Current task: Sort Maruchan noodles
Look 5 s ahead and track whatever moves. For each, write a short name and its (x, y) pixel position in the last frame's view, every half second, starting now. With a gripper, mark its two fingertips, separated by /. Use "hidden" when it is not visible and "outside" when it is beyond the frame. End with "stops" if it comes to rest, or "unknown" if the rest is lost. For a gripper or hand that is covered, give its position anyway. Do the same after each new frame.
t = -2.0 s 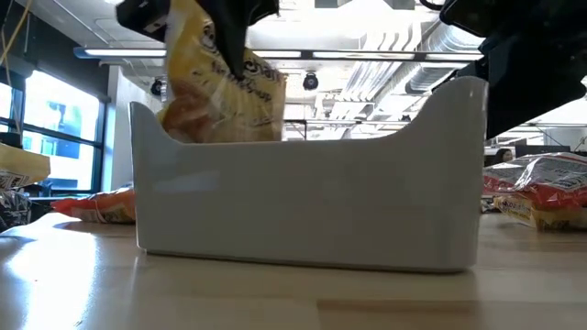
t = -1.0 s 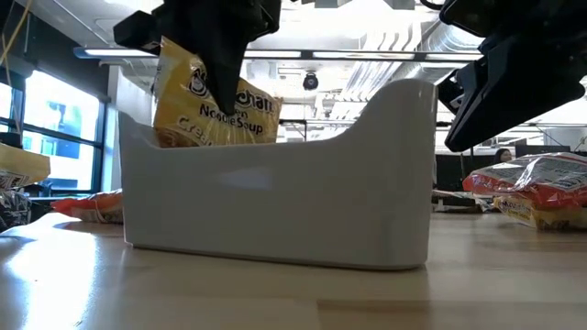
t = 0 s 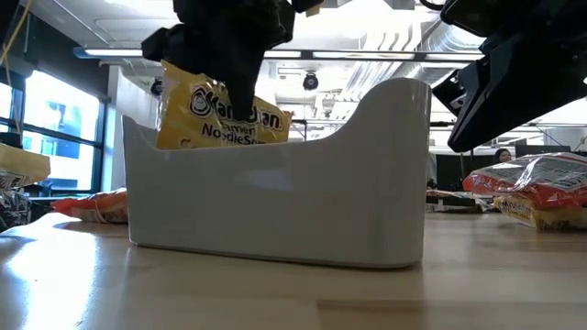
white plastic bin: (279, 187) (277, 186) (275, 186) (275, 186) (275, 186) (275, 186) (275, 186) (262, 187) stops
yellow Maruchan noodle packet: (221, 148) (210, 153) (204, 156) (204, 156) (204, 156) (204, 156) (204, 156) (177, 146) (170, 143) stops
robot's left gripper: (219, 126)/(240, 121) (199, 117)/(216, 115) (235, 60)/(241, 52) outside outside (172, 16)/(172, 16) (149, 102)/(149, 102) (164, 118)/(164, 118) (181, 141)/(181, 141) (188, 121)/(188, 121) (174, 114)/(174, 114)
robot's right gripper: (456, 149)/(456, 149) (456, 149)/(456, 149) (449, 149)/(449, 149) (449, 140)/(449, 140) (413, 140)/(413, 140) (343, 124)/(343, 124) (286, 143)/(286, 143) (253, 145)/(253, 145) (400, 89)/(400, 89) (415, 167)/(415, 167) (389, 160)/(389, 160)

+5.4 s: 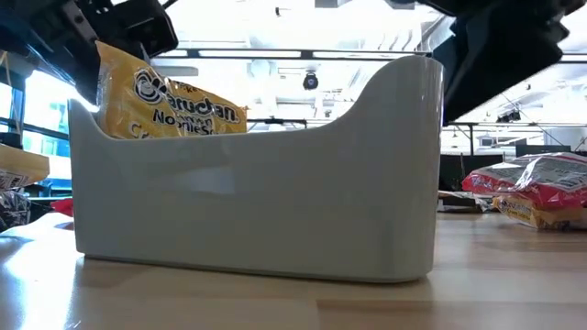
white plastic bin: (259, 187) (247, 187) (243, 187) (242, 187) (253, 187) (276, 188) (293, 189) stops
yellow Maruchan noodle packet: (170, 143) (164, 142) (166, 140) (166, 140) (197, 146) (262, 157) (310, 165) stops
robot's left gripper: (184, 127)/(184, 127) (180, 131)/(180, 131) (167, 113)/(167, 113) (191, 87)/(191, 87) (196, 97)/(196, 97) (189, 91)/(189, 91) (197, 74)/(197, 74) (220, 73)/(220, 73) (218, 86)/(218, 86) (212, 104)/(212, 104) (236, 56)/(236, 56)
robot's right gripper: (442, 123)/(442, 123) (405, 150)/(405, 150) (430, 124)/(430, 124) (514, 156)/(509, 149) (520, 202)/(516, 166) (530, 199)/(527, 179) (520, 154)/(520, 154) (505, 76)/(505, 75) (373, 47)/(366, 56) (376, 116)/(343, 117) (398, 59)/(396, 60)

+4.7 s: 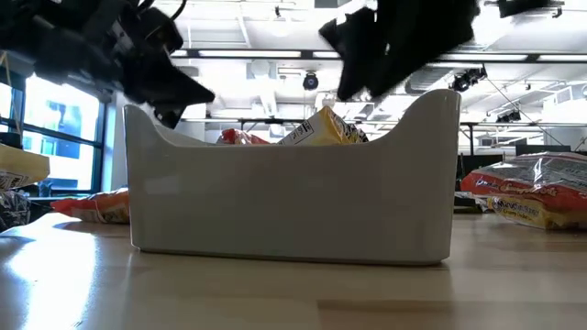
white plastic bin: (293, 189) (293, 189) (293, 189) (293, 189) (293, 189) (291, 189) (286, 188) (273, 187) stops
yellow Maruchan noodle packet: (310, 165) (310, 165) (310, 165) (310, 165) (310, 165) (302, 167) (283, 171) (257, 180) (252, 182) (256, 186) hidden
robot's left gripper: (214, 96)/(214, 96) (254, 45)/(254, 45) (313, 76)/(306, 48) (358, 138)/(386, 113) (345, 149)/(371, 128) (339, 164)/(362, 148) (333, 178)/(347, 169) (311, 123)/(311, 123) (293, 117)/(296, 101) (289, 180)/(298, 170) (284, 170)/(284, 170)
robot's right gripper: (372, 94)/(347, 98) (406, 64)/(405, 65) (416, 106)/(416, 106) (445, 116)/(445, 116) (447, 118)/(447, 118) (444, 121)/(444, 121) (444, 123)/(444, 123) (447, 124)/(447, 124) (436, 120)/(436, 120) (438, 124)/(438, 124) (439, 125)/(439, 125)

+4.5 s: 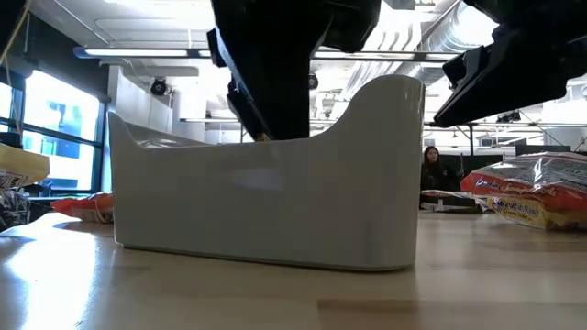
white plastic bin: (271, 187) (271, 187) (271, 187) (269, 187) (265, 187) (269, 187) (281, 189) (279, 189) (276, 190) (260, 190) (237, 189)
yellow Maruchan noodle packet: (256, 186) hidden hidden hidden hidden hidden (276, 137) (243, 136) (211, 134) (191, 119) (158, 124)
robot's left gripper: (289, 180)/(298, 170) (284, 170)/(284, 170) (304, 158)/(288, 146) (326, 179)/(310, 174) (301, 229)/(283, 231) (308, 150)/(308, 150) (308, 94)/(308, 94) (251, 86)/(251, 86) (212, 88)/(212, 88) (194, 71)/(194, 71) (156, 72)/(156, 72)
robot's right gripper: (438, 124)/(438, 124) (439, 125)/(439, 125) (438, 124)/(438, 124) (437, 121)/(437, 121) (437, 123)/(437, 123) (438, 109)/(438, 109) (401, 82)/(398, 85) (385, 80)/(378, 91) (382, 65)/(372, 87) (340, 100)/(340, 101) (355, 135)/(355, 135)

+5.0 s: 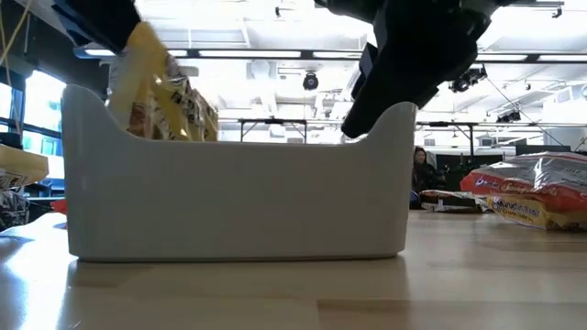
white plastic bin: (237, 189) (221, 189) (218, 189) (217, 189) (216, 189) (220, 189) (231, 189) (240, 189) (249, 189) (283, 189) (288, 189)
yellow Maruchan noodle packet: (158, 124) (136, 128) (126, 128) (124, 128) (123, 128) (124, 127) (128, 124) (134, 122) (144, 124) hidden hidden
robot's left gripper: (156, 72)/(156, 72) (130, 81)/(130, 81) (105, 88)/(101, 81) (80, 92)/(64, 78) (64, 142)/(61, 142) (139, 171)/(139, 171) (164, 165)/(164, 165) (172, 159)/(172, 159) (163, 160)/(163, 160) (166, 148)/(166, 148) (223, 119)/(223, 119)
robot's right gripper: (355, 135)/(355, 135) (330, 131)/(330, 131) (325, 133)/(325, 133) (275, 115)/(275, 115) (205, 139)/(205, 139) (202, 169)/(202, 169) (190, 153)/(190, 153) (213, 142)/(213, 142) (357, 162)/(357, 162) (384, 103)/(384, 103) (388, 23)/(388, 23)

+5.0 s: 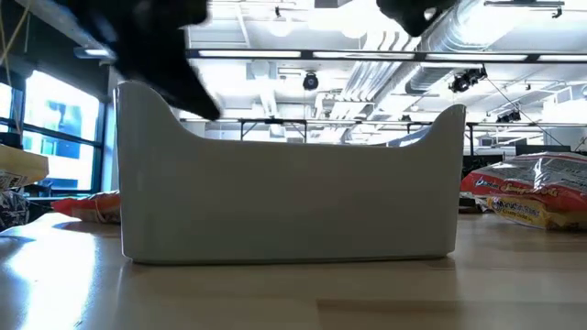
red noodle packet: hidden hidden hidden hidden hidden hidden hidden hidden (282, 174) (279, 132) (279, 152)
robot's left gripper: (223, 119)/(223, 119) (285, 104)/(293, 98) (294, 147)/(303, 149) (287, 131)/(299, 127) (278, 126)/(282, 125) (297, 118)/(310, 107) (273, 146)/(295, 143) (275, 166)/(290, 164) (280, 152)/(280, 151) (278, 107)/(278, 107) (274, 129)/(274, 129)
robot's right gripper: (388, 23)/(388, 23) (372, 74)/(372, 74) (382, 77)/(382, 77) outside outside outside outside outside outside (363, 1)/(363, 1) outside

